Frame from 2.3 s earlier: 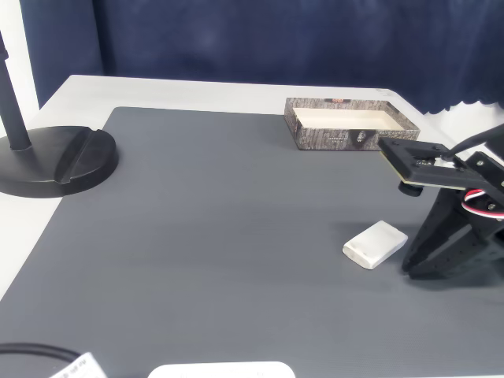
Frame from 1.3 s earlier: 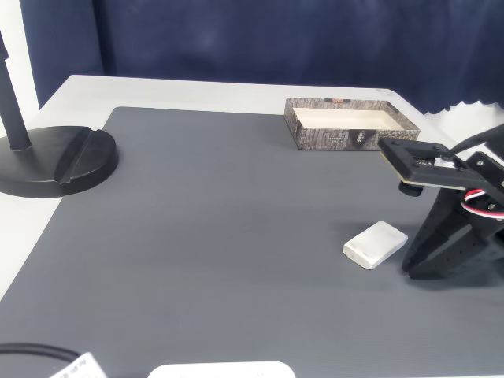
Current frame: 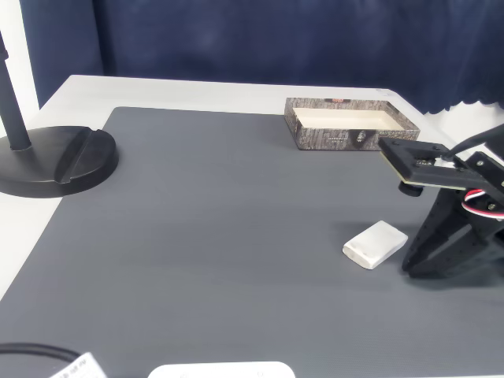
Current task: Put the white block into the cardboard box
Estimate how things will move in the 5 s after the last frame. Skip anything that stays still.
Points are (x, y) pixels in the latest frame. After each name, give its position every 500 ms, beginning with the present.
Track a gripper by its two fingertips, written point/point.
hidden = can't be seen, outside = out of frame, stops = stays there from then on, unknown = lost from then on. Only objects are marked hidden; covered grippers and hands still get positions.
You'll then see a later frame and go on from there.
black robot gripper: (410, 276)/(404, 269) (409, 250)/(402, 244) (408, 224)/(401, 219) (392, 214)/(385, 210) (381, 214)/(375, 210) (380, 214)/(374, 210) (379, 214)/(372, 210) (385, 222)/(366, 212) (398, 235)/(356, 216) (410, 249)/(347, 220) (411, 255)/(346, 224)

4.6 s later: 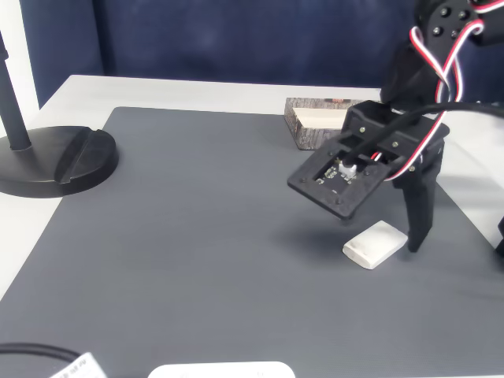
white block: (375, 245) (375, 245) (375, 245) (374, 244) (369, 242) (370, 219) (374, 192) (375, 166) (367, 143) (360, 119) (353, 107)
black robot gripper: (413, 251)/(345, 221) (410, 256)/(347, 225) (408, 261)/(348, 229) (403, 263)/(350, 232) (387, 256)/(352, 232) (384, 233)/(357, 211) (384, 205)/(363, 184) (382, 178)/(367, 158) (372, 153)/(362, 135) (362, 127)/(357, 113) (354, 114)/(351, 101)

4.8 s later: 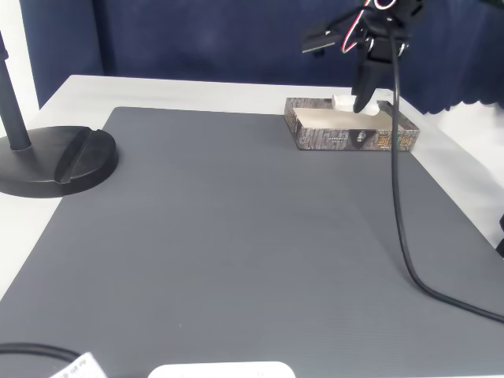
white block: (355, 105) (349, 109) (342, 120) (341, 125) stops
black robot gripper: (356, 112)/(354, 99) (351, 117)/(346, 104) (345, 126)/(339, 114) (344, 133)/(338, 117) (345, 122)/(337, 103) (346, 106)/(336, 86) (355, 111)/(347, 96) (366, 121)/(361, 114) (400, 158)/(394, 153) (448, 213)/(440, 206) (433, 242)/(425, 236)

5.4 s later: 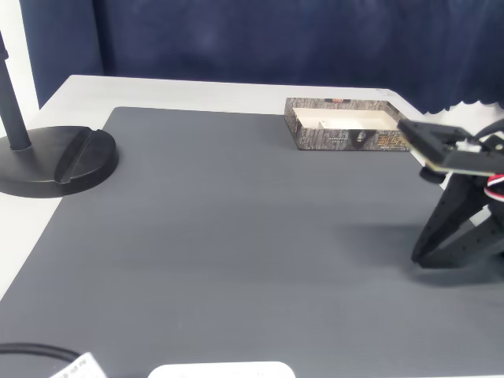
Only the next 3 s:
black robot gripper: (421, 265)/(413, 260) (413, 267)/(406, 261) (406, 268)/(399, 261) (404, 266)/(398, 259) stops

